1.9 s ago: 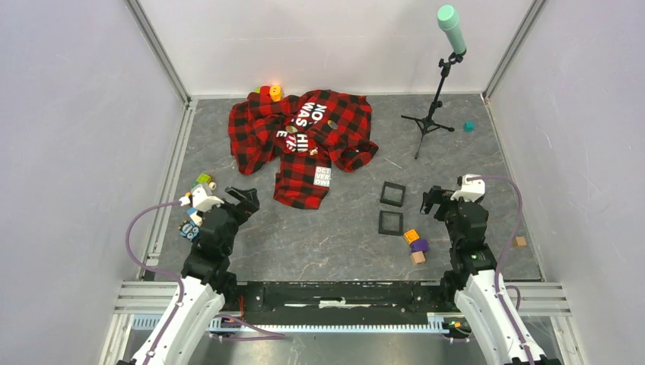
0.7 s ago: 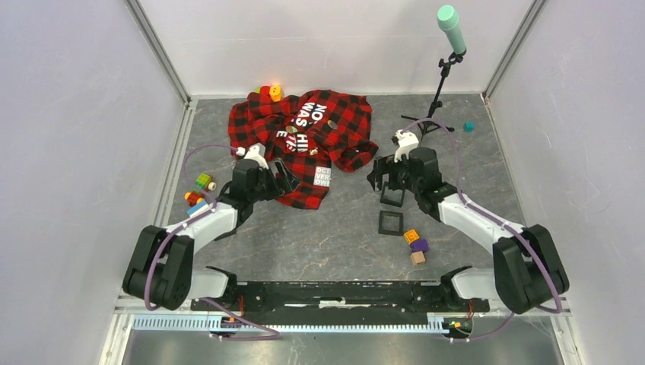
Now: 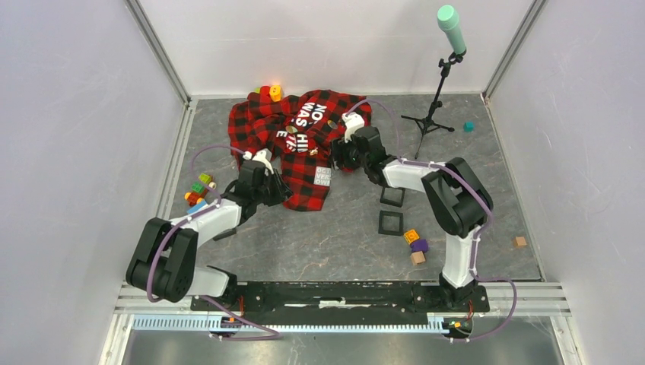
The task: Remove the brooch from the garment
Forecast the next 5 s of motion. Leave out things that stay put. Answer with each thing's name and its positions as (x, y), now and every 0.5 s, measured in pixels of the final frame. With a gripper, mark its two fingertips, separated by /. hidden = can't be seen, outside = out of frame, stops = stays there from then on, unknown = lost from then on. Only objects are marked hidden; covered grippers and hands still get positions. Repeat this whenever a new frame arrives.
red and black plaid shirt: (301, 142) (302, 152) (303, 161) (305, 166) (307, 166) (307, 166) (308, 166) (309, 167) (306, 171) stops
small gold brooch: (313, 151) (326, 162) (338, 173) (343, 178) (343, 178) (343, 178) (341, 178) (340, 174) (321, 172) (323, 176) (325, 180)
robot's left gripper: (290, 194)/(292, 193) (275, 194)/(275, 194) (279, 218)/(279, 218) (292, 237)/(305, 235) (285, 187)/(313, 185) (287, 163)/(309, 158) (293, 165)/(307, 161) (289, 163)/(289, 163) (275, 165)/(275, 165) (275, 174)/(292, 172) (307, 167)/(321, 170)
robot's right gripper: (331, 156)/(348, 149) (353, 148)/(353, 148) (383, 138)/(383, 138) (378, 152)/(389, 151) (362, 187)/(376, 184) (357, 194)/(371, 191) (356, 191)/(357, 191) (370, 185)/(370, 185) (386, 199)/(386, 199) (356, 198)/(371, 191) (351, 209)/(351, 209)

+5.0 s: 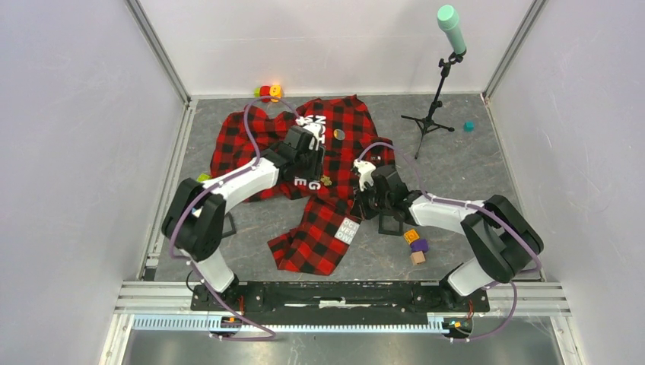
red and black plaid shirt: (305, 174) (305, 178) (305, 180) (305, 180) (305, 181) (306, 181) (306, 181) (305, 183) stops
small gold brooch: (326, 180) hidden hidden hidden hidden hidden (345, 165) (340, 164) (333, 162) (335, 166) (340, 172)
robot's left gripper: (309, 170)/(322, 173) (323, 186)/(336, 192) (323, 187)/(333, 192) (324, 186)/(333, 191) (322, 179)/(330, 181) (329, 175)/(335, 174) (341, 174)/(344, 171) (340, 172)/(343, 170) (327, 169)/(332, 168) (332, 167)/(336, 169) (337, 174)/(340, 176)
robot's right gripper: (351, 212)/(351, 212) (353, 222)/(358, 219) (361, 212)/(367, 209) (359, 214)/(366, 210) (361, 218)/(363, 217) (355, 208)/(364, 201) (351, 196)/(360, 186) (346, 192)/(353, 180) (339, 180)/(347, 166) (342, 180)/(347, 164) (340, 174)/(342, 161)

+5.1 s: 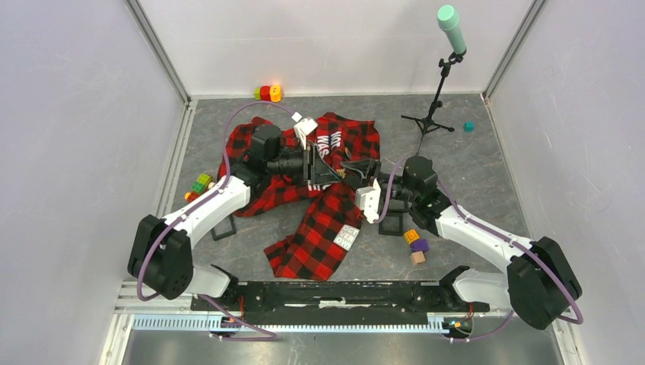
small gold brooch: (342, 173) (336, 169) (330, 163) (337, 169) (335, 170) (336, 169) (337, 174) (335, 179) (334, 184) (336, 185) (339, 185)
robot's left gripper: (338, 176)/(342, 179) (334, 172)/(342, 178) (321, 157)/(329, 168) (322, 166)/(326, 173) (331, 170)/(332, 175) (333, 170)/(333, 173) (325, 172)/(331, 183) (333, 172)/(340, 188) (336, 178)/(338, 186) (338, 184)/(338, 186) (339, 184)/(339, 184)
robot's right gripper: (339, 175)/(340, 165) (339, 173)/(339, 173) (333, 162)/(333, 162) (343, 170)/(343, 170) (338, 173)/(338, 173) (338, 171)/(338, 171) (344, 169)/(344, 169) (344, 171)/(344, 171) (342, 181)/(342, 181) (342, 183)/(342, 183) (344, 182)/(347, 170)

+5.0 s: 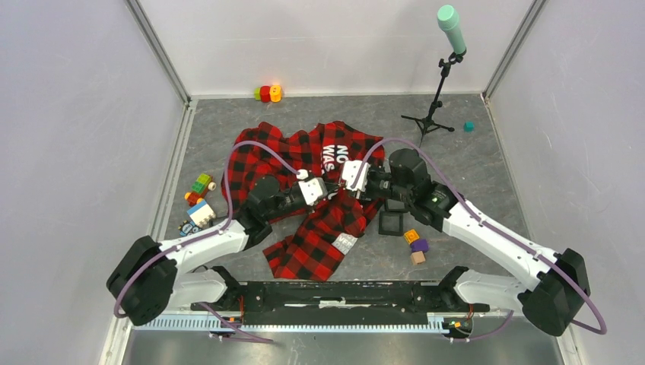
small gold brooch: (340, 186) (339, 186) (338, 186) (346, 203) (356, 222) hidden hidden hidden (348, 212) stops
robot's left gripper: (339, 184)/(339, 184) (331, 174)/(331, 174) (333, 177)/(334, 179) (328, 195)/(333, 200) (328, 206)/(334, 211) (326, 212)/(328, 214) (325, 215)/(328, 217) (326, 211)/(329, 214) (325, 197)/(330, 201) (335, 204)/(339, 208) (345, 208)/(348, 211)
robot's right gripper: (345, 184)/(348, 171) (349, 204)/(359, 188) (347, 189)/(357, 175) (352, 214)/(357, 208) (354, 236)/(362, 226) (346, 219)/(358, 207) (345, 225)/(357, 218) (344, 223)/(351, 217) (343, 220)/(347, 209) stops

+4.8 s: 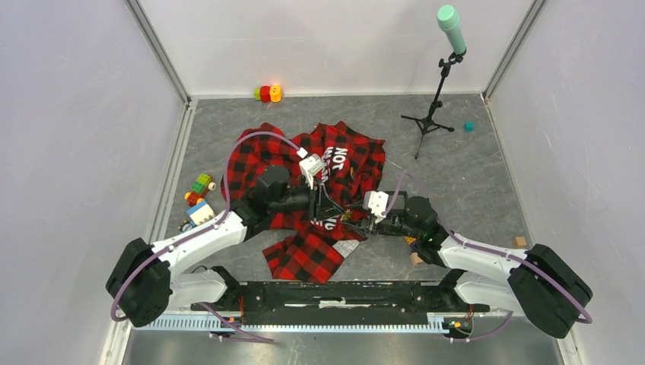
small gold brooch: (346, 215) (344, 216) (339, 212) (332, 200) (323, 191) (313, 188) (311, 188) (312, 192) (319, 185) (322, 192) (324, 198)
robot's left gripper: (341, 206)/(344, 210) (346, 210)/(346, 211) (340, 204)/(340, 204) (336, 191)/(336, 191) (327, 182)/(327, 182) (309, 181)/(309, 181) (307, 182)/(307, 182) (309, 186)/(309, 186) (303, 186)/(311, 175) (318, 178)/(324, 176) (321, 181)/(324, 184)
robot's right gripper: (340, 221)/(343, 208) (339, 221)/(342, 209) (342, 227)/(347, 208) (341, 222)/(346, 205) (336, 211)/(341, 196) (317, 206)/(323, 189) (312, 202)/(317, 188) (313, 195)/(315, 190) (321, 182)/(321, 182) (327, 195)/(327, 195) (330, 198)/(330, 198)

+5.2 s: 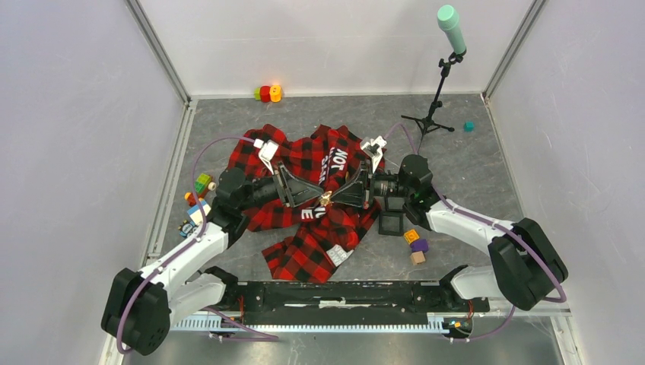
small gold brooch: (326, 198) (327, 200) (327, 200) (326, 198) (324, 198) (319, 198) (301, 190) (296, 176) (324, 179) (334, 186) (334, 190)
robot's left gripper: (320, 187)/(323, 190) (327, 199)/(327, 199) (327, 199)/(327, 199) (324, 196)/(324, 196) (323, 199)/(323, 199) (317, 201)/(317, 201) (300, 199)/(300, 199) (280, 171)/(280, 171) (318, 176)/(318, 176) (329, 187)/(329, 187) (328, 191)/(328, 191)
robot's right gripper: (330, 198)/(330, 198) (330, 199)/(330, 199) (332, 200)/(333, 196) (334, 207)/(336, 200) (331, 212)/(331, 212) (336, 188)/(336, 188) (343, 176)/(343, 176) (349, 175)/(349, 175) (345, 175)/(354, 160) (339, 197)/(338, 181) (335, 195)/(332, 186)

